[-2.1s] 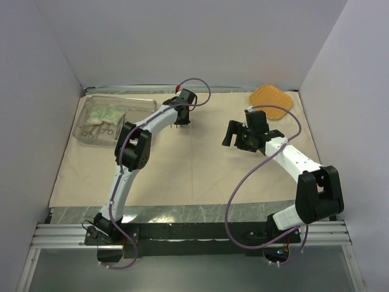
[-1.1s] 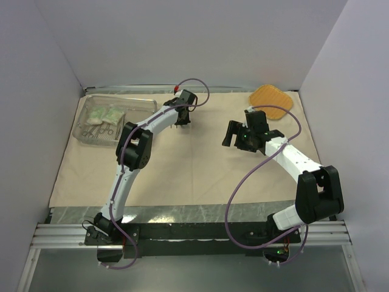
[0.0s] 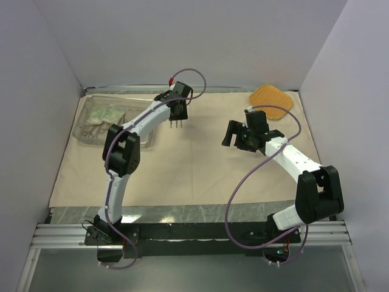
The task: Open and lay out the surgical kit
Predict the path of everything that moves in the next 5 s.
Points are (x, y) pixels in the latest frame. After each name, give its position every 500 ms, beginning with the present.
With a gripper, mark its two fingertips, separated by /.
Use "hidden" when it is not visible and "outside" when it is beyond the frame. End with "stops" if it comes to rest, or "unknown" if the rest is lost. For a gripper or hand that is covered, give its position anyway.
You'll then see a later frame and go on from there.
steel tweezers: hidden (131, 127) (131, 127) (131, 126) (134, 123) (134, 117) (157, 134) (165, 149) (169, 146) stops
robot's left gripper: (176, 119)/(183, 118) (130, 118)/(136, 115) (131, 131)/(135, 129) (134, 131)/(134, 131) (137, 125)/(137, 125) (140, 119)/(140, 119) (166, 131)/(166, 131) (166, 153)/(166, 153) (171, 152)/(171, 152) (170, 152)/(172, 152) (166, 144)/(171, 144)

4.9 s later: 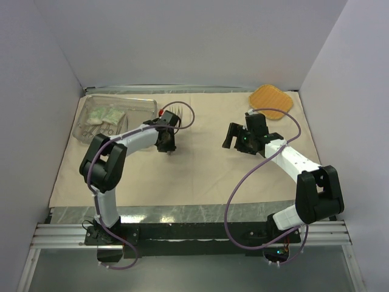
steel tweezers: (118, 130) (118, 130) (118, 130) (118, 130) (118, 130) hidden (124, 129) (146, 127) (175, 134) (177, 144) (177, 144)
robot's left gripper: (167, 151)/(172, 151) (138, 124)/(143, 122) (122, 132)/(125, 130) (111, 134)/(114, 133) (113, 139)/(116, 138) (115, 141)/(116, 140) (123, 138)/(123, 138) (138, 127)/(138, 127) (176, 139)/(176, 139) (177, 150)/(177, 150) (177, 150)/(177, 150)

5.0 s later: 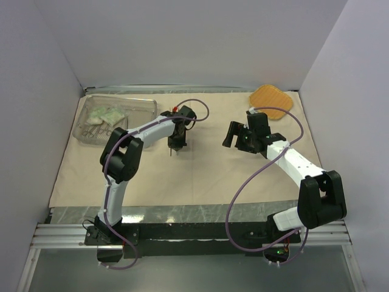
steel tweezers: (127, 125) (127, 125) (127, 125) (127, 125) (127, 125) (127, 125) (128, 125) (131, 119) (155, 120) (168, 122) (172, 123)
robot's left gripper: (177, 150)/(177, 150) (177, 151)/(178, 151) (176, 151)/(179, 151) (166, 133)/(171, 133) (119, 120)/(123, 118) (124, 119)/(129, 117) (127, 122)/(128, 122) (129, 115)/(130, 114) (146, 109)/(146, 109) (170, 116)/(171, 115) (172, 117)/(173, 116)
robot's right gripper: (223, 144)/(241, 148) (223, 144)/(241, 148) (223, 144)/(241, 148) (223, 144)/(240, 148) (223, 145)/(240, 149) (223, 145)/(240, 149) (223, 145)/(240, 149) (221, 143)/(237, 148) (188, 126)/(203, 128) (171, 126)/(183, 128) (170, 129)/(174, 130)

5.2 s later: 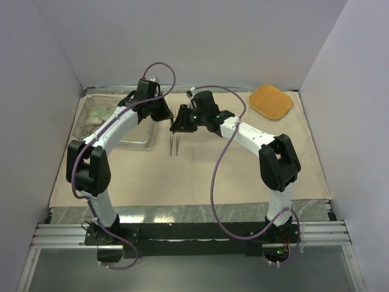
steel tweezers: (173, 123) (179, 130) (185, 136) (184, 142) stops
robot's left gripper: (173, 117)/(173, 117) (169, 117)/(173, 116) (130, 116)/(150, 110) (120, 137)/(140, 132) (120, 136)/(140, 130) (120, 135)/(140, 129) (120, 135)/(140, 130) (120, 135)/(140, 130) (120, 135)/(141, 130) (122, 133)/(142, 127) (109, 127)/(126, 117)
robot's right gripper: (170, 130)/(173, 130) (173, 131)/(173, 131) (185, 144)/(185, 144) (184, 150)/(184, 150) (183, 152)/(184, 152) (179, 151)/(186, 152) (179, 151)/(185, 151) (178, 152)/(184, 152) (177, 152)/(183, 153) (185, 140)/(196, 141) (227, 126)/(246, 132)

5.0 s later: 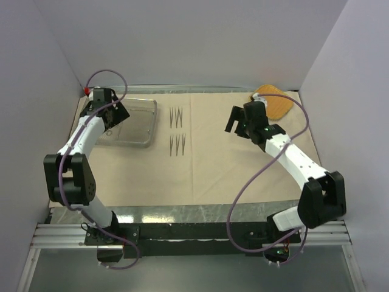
green-printed gauze packet: hidden (114, 116) (115, 116) (122, 112) (148, 104) (164, 107) (179, 110) (202, 107) (208, 114) (210, 116) (211, 117)
robot's left gripper: (109, 127)/(125, 117) (100, 109)/(111, 102) (110, 116)/(112, 114) (116, 110)/(116, 110) (143, 104)/(143, 104) (169, 108)/(169, 108) (175, 111)/(175, 111) (151, 114)/(159, 110) (130, 124)/(141, 121) (130, 128)/(141, 125) (132, 130)/(142, 127)
robot's right gripper: (228, 126)/(246, 132) (231, 130)/(249, 136) (229, 132)/(246, 138) (220, 120)/(236, 126) (180, 109)/(191, 116) (173, 112)/(183, 119) (178, 118)/(179, 119) (199, 116)/(199, 116) (209, 120)/(210, 120) (212, 121)/(216, 121) (210, 118)/(218, 119)

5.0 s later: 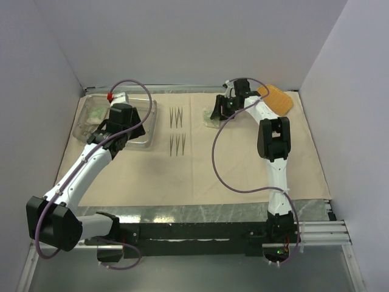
green-printed gauze packet: (97, 116) (97, 116) (97, 116) (97, 116) (97, 116) (97, 116) (97, 116) (97, 116) (98, 115) (106, 104) (120, 85)
robot's left gripper: (131, 130)/(142, 127) (132, 131)/(143, 128) (132, 131)/(143, 128) (132, 131)/(142, 128) (132, 131)/(142, 128) (121, 126)/(131, 121) (90, 118)/(97, 112) (89, 122)/(94, 115) (95, 122)/(96, 120) (95, 118)/(95, 118) (116, 89)/(116, 89)
robot's right gripper: (211, 119)/(218, 120) (210, 116)/(221, 119) (208, 105)/(218, 111) (198, 110)/(205, 118) (198, 115)/(204, 124) (201, 110)/(210, 116) (210, 133)/(223, 137) (212, 137)/(226, 140) (212, 137)/(226, 140) (213, 137)/(227, 140) (213, 127)/(228, 128)

